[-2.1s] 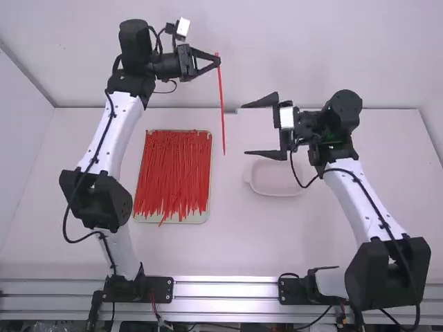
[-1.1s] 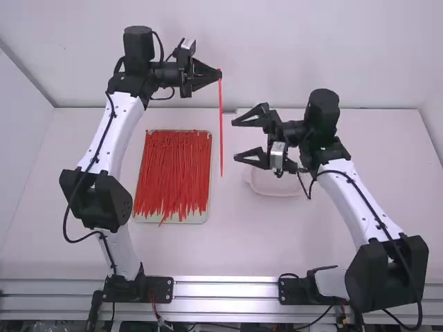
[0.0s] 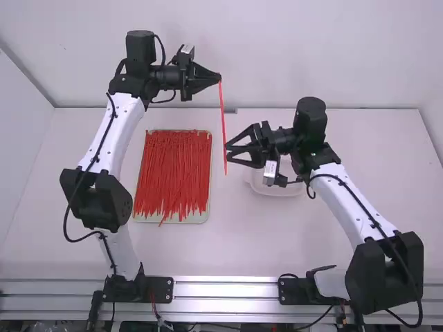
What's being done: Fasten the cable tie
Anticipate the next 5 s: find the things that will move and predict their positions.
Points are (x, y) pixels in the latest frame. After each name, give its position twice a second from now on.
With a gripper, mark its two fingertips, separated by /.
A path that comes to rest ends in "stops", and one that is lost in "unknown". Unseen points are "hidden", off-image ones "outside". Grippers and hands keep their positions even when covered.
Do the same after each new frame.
red cable tie: (223, 125) (226, 128) (227, 128) (227, 127) (228, 126) (229, 126) (229, 127) (230, 123) (231, 117) (233, 108) (234, 97)
robot's left gripper: (221, 78)/(221, 78) (226, 80)/(226, 80) (226, 80)/(226, 80) (226, 80)/(226, 80) (226, 80)/(226, 80) (226, 80)/(226, 80) (226, 81)/(226, 81) (226, 81)/(226, 81) (226, 82)/(226, 82) (227, 73)/(227, 73) (238, 74)/(238, 74)
robot's right gripper: (227, 158)/(226, 148) (227, 156)/(226, 150) (226, 154)/(226, 151) (226, 150)/(226, 150) (226, 150)/(226, 150) (227, 154)/(227, 152) (229, 154)/(229, 154) (230, 153)/(230, 153) (235, 145)/(235, 145) (228, 126)/(228, 126) (230, 110)/(230, 110)

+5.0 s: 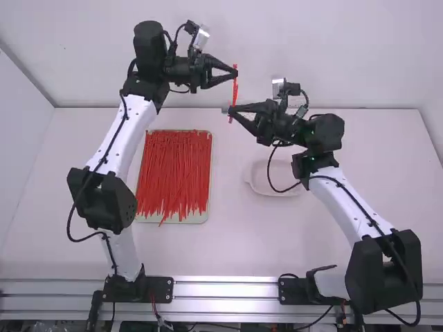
red cable tie: (234, 97) (235, 104) (235, 106) (235, 106) (235, 106) (235, 107) (235, 107) (235, 108) (235, 109) (235, 110) (237, 113)
robot's left gripper: (238, 74)/(238, 74) (240, 89)/(240, 89) (240, 91)/(240, 91) (240, 89)/(240, 89) (240, 89)/(240, 89) (240, 91)/(240, 91) (240, 91)/(240, 91) (240, 92)/(240, 92) (240, 94)/(240, 94) (239, 99)/(239, 99) (242, 101)/(242, 101)

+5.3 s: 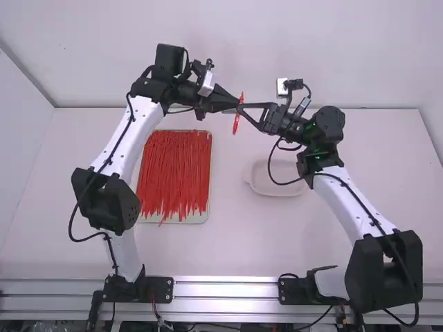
red cable tie: (238, 114) (241, 117) (243, 120) (243, 121) (249, 127) (251, 130) (249, 137) (249, 137) (250, 133) stops
robot's left gripper: (243, 105)/(243, 105) (245, 111)/(245, 111) (247, 112)/(247, 112) (248, 114)/(248, 114) (255, 121)/(255, 121) (255, 124)/(255, 124) (254, 132)/(254, 132) (251, 145)/(251, 145) (249, 153)/(249, 153) (248, 157)/(248, 157) (248, 157)/(248, 157)
robot's right gripper: (238, 106)/(238, 106) (241, 109)/(241, 109) (254, 104)/(256, 104) (253, 104)/(255, 107) (252, 105)/(252, 108) (252, 107)/(252, 107) (249, 111)/(249, 111) (251, 103)/(251, 103) (251, 95)/(251, 95) (248, 99)/(252, 103) (244, 135)/(254, 136)

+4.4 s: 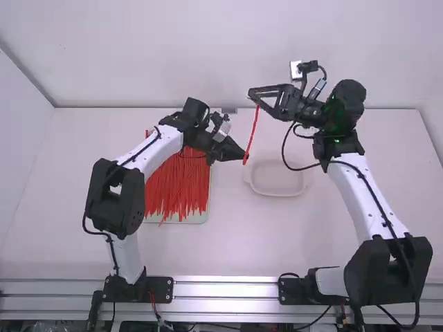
red cable tie: (252, 133) (253, 132) (253, 131) (256, 130) (266, 132) (274, 146) (282, 164) (278, 175) stops
robot's left gripper: (248, 157)/(248, 157) (248, 157)/(248, 157) (249, 156)/(249, 156) (249, 156)/(248, 156) (253, 139)/(247, 164) (226, 137)/(234, 149) (208, 155)/(219, 162) (204, 159)/(216, 165) (188, 153)/(206, 158) (175, 150)/(193, 153) (164, 149)/(179, 152)
robot's right gripper: (249, 93)/(252, 97) (244, 130)/(253, 133) (239, 145)/(247, 143) (243, 142)/(243, 142) (252, 144)/(252, 144) (267, 155)/(267, 155) (274, 171)/(276, 171) (266, 170)/(291, 174) (272, 169)/(299, 173) (289, 167)/(315, 170) (306, 185)/(323, 186)

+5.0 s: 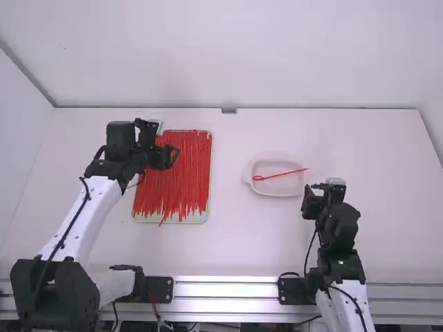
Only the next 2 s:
robot's left gripper: (164, 149)/(179, 152) (145, 152)/(153, 153) (146, 179)/(146, 179) (148, 198)/(148, 198) (146, 193)/(146, 193)
robot's right gripper: (306, 185)/(323, 186) (310, 193)/(317, 193) (317, 189)/(318, 189) stops

